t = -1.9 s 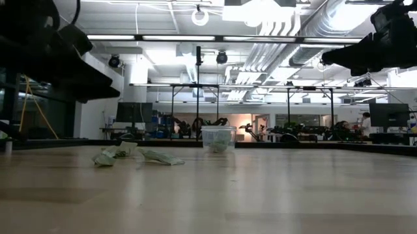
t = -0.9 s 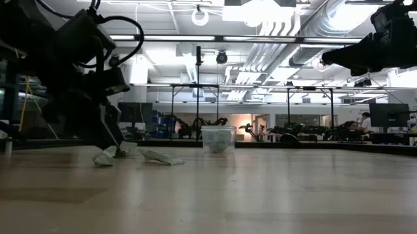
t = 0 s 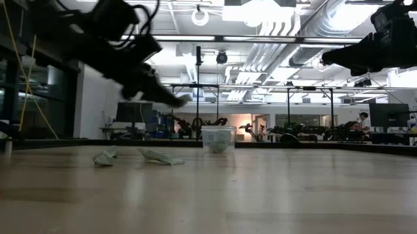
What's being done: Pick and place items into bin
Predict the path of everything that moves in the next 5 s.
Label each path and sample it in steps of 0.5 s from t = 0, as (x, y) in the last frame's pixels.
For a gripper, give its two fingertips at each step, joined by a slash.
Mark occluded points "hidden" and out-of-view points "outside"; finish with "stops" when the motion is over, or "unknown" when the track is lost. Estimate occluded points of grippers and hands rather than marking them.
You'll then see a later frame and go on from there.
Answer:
crumpled pale green paper: (182, 101) (219, 107) (221, 131) (222, 137) stops
long crumpled pale green paper: (161, 157) (161, 157) (161, 157) (161, 157) (160, 157) (166, 156) (194, 131) (217, 113) (218, 125) (217, 135) (217, 135)
robot's left gripper: (178, 102)/(178, 102) (213, 107)/(213, 107) (215, 116)/(216, 117) (172, 126)/(156, 120) (168, 149)/(149, 146) (171, 161)/(160, 163) (212, 120)/(210, 122) (216, 112)/(216, 113) (217, 110)/(216, 115) (155, 125)/(145, 120) (131, 135)/(108, 130)

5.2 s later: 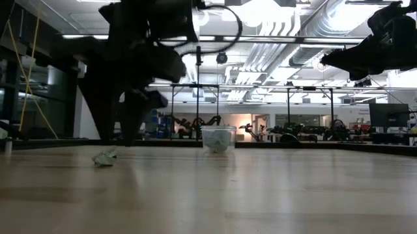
crumpled pale green paper: (105, 157) (98, 157) (108, 148) (199, 118) (216, 118) (215, 125) stops
robot's left gripper: (127, 144)/(104, 139) (114, 156)/(91, 150) (115, 146)/(112, 146) (212, 106)/(212, 107) (215, 109)/(215, 111) (207, 86)/(206, 84) (134, 53)/(134, 52) (102, 50)/(101, 49) stops

